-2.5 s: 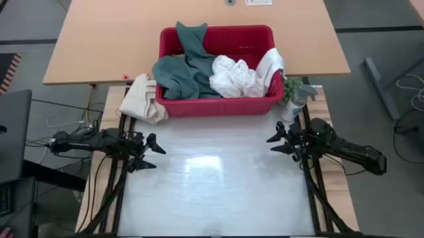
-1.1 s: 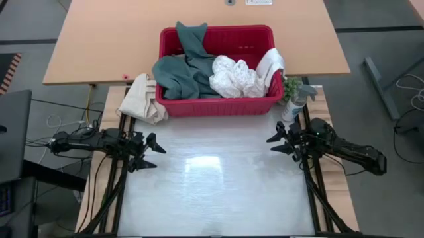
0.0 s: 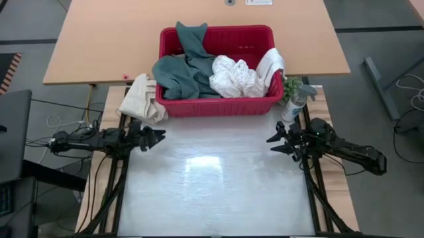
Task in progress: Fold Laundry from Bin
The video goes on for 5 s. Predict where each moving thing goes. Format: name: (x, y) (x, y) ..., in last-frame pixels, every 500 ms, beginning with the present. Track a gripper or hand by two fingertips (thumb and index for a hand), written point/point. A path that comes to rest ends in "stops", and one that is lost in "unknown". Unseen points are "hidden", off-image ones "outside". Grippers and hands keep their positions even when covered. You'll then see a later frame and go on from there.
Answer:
white lace garment: (236, 78) (236, 78) (236, 78) (236, 78) (236, 78) (236, 78) (236, 78) (236, 78) (237, 77) (230, 54) (235, 103)
human hand: outside outside outside outside outside outside (276, 233)/(283, 225) (272, 223)/(276, 215) outside outside outside
robot's left gripper: (166, 132)/(166, 137) (164, 126)/(164, 129) (162, 122)/(160, 123) (142, 102)/(131, 107) (151, 87)/(151, 97) (152, 79)/(160, 87) (153, 82)/(163, 89) (160, 83)/(171, 90) (166, 82)/(177, 89) (167, 83)/(178, 89) (165, 80)/(177, 86)
robot's right gripper: (270, 149)/(266, 141) (270, 147)/(266, 140) (267, 140)/(264, 136) (285, 109)/(282, 105) (289, 72)/(294, 66) (249, 56)/(257, 49) (234, 72)/(242, 65) (234, 80)/(242, 73) (239, 71)/(239, 70) (233, 31)/(233, 31) (254, 85)/(254, 84)

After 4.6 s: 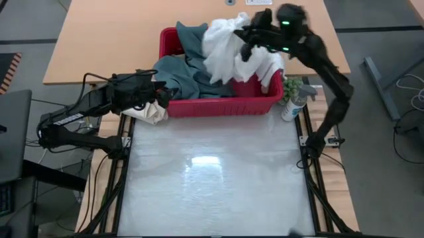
white lace garment: (229, 50) (244, 120) (246, 159) (222, 164) (199, 170) stops
robot's left gripper: (166, 82)/(178, 88) (165, 80)/(177, 85) (168, 83)/(179, 89) (173, 89)/(181, 97) (195, 107)/(200, 120) (198, 126)/(198, 128) (196, 126)/(196, 126) (190, 108)/(190, 108) (188, 110)/(188, 110) (194, 120)/(194, 120) (192, 115)/(192, 115)
robot's right gripper: (233, 31)/(233, 31) (253, 91)/(253, 90) (225, 128)/(223, 125) (225, 141)/(219, 138) (230, 119)/(229, 113) (233, 112)/(233, 112) (236, 118)/(236, 118) (242, 114)/(242, 114) (239, 119)/(239, 119) (234, 122)/(234, 122) (233, 111)/(233, 111)

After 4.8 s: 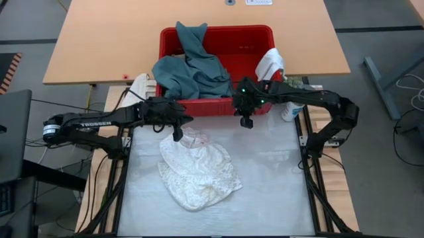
red plastic bin: (219, 70) (218, 67) (218, 64) stops
dark green garment: (192, 68) (192, 65) (192, 62) (192, 59) stops
small white towel: (269, 67) (268, 62) (268, 59) stops
robot's left gripper: (193, 119)/(193, 119) (190, 109)/(190, 109) (186, 96)/(186, 96) (184, 89)/(184, 89) (194, 83)/(195, 86) (182, 91)/(179, 103) (127, 77)/(126, 91) (126, 87)/(126, 100) (141, 94)/(140, 105) (156, 100)/(156, 110) (159, 102)/(159, 113)
robot's right gripper: (234, 115)/(234, 115) (232, 106)/(232, 106) (233, 100)/(233, 100) (235, 95)/(235, 95) (236, 95)/(236, 93) (247, 110)/(243, 101) (291, 112)/(285, 99) (338, 97)/(336, 84) (310, 103)/(310, 91) (289, 103)/(287, 94) (288, 104)/(286, 94)

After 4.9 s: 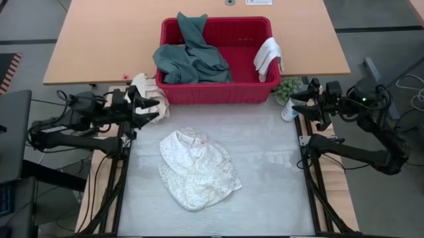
robot's left gripper: (159, 102)/(159, 113) (159, 102)/(159, 113) (185, 117)/(186, 126) (183, 120)/(184, 129) (177, 125)/(179, 133) (179, 134)/(181, 144) (183, 142)/(184, 153) (185, 138)/(183, 149) (178, 139)/(177, 149) (175, 126)/(176, 138) (176, 130)/(177, 140)
robot's right gripper: (288, 104)/(286, 94) (288, 105)/(286, 95) (256, 115)/(254, 108) (235, 128)/(234, 121) (225, 136)/(226, 129) (222, 147)/(223, 140) (221, 153)/(221, 141) (216, 152)/(218, 140) (213, 156)/(215, 145) (212, 160)/(215, 149) (212, 160)/(215, 149)

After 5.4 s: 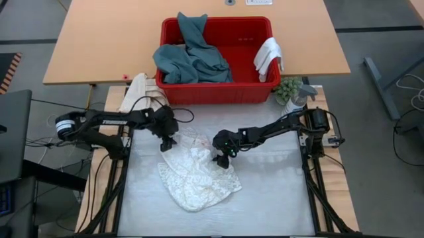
white lace garment: (199, 170) (195, 167) (191, 144) (200, 122) (206, 144) (211, 176) (187, 182) (189, 189) stops
robot's left gripper: (176, 137)/(177, 143) (176, 130)/(176, 130) (169, 111)/(169, 111) (166, 91)/(166, 91) (164, 109)/(164, 109) (146, 154)/(146, 154) (159, 133)/(159, 133) (153, 164)/(153, 164) (136, 182)/(136, 182) (149, 181)/(149, 181) (143, 188)/(143, 188)
robot's right gripper: (213, 161)/(215, 150) (210, 153)/(210, 153) (215, 126)/(215, 126) (244, 92)/(245, 92) (249, 119)/(250, 118) (259, 160)/(259, 158) (246, 133)/(248, 127) (217, 135)/(217, 123) (197, 138)/(193, 127) (177, 159)/(170, 149) (158, 164)/(151, 154)

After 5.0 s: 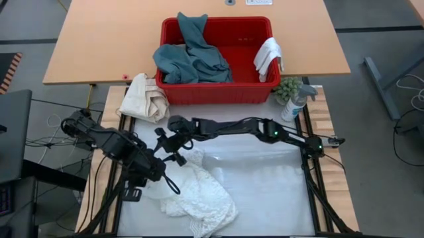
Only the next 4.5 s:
white lace garment: (189, 190) (189, 190) (189, 190) (189, 181) (191, 145) (207, 120) (222, 123) (237, 132) (269, 111) (254, 132)
robot's left gripper: (143, 188)/(143, 188) (146, 190)/(146, 190) (147, 191)/(147, 191) (154, 170)/(154, 170) (163, 112)/(163, 112) (176, 94)/(176, 94) (189, 107)/(189, 107) (229, 95)/(229, 95) (264, 94)/(264, 94) (264, 121)/(264, 121)
robot's right gripper: (158, 164)/(151, 154) (158, 169)/(151, 160) (158, 164)/(157, 163) (172, 131)/(172, 131) (203, 87)/(203, 87) (238, 78)/(238, 78) (261, 91)/(261, 91) (276, 83)/(276, 83) (309, 46)/(309, 46) (255, 68)/(255, 68)

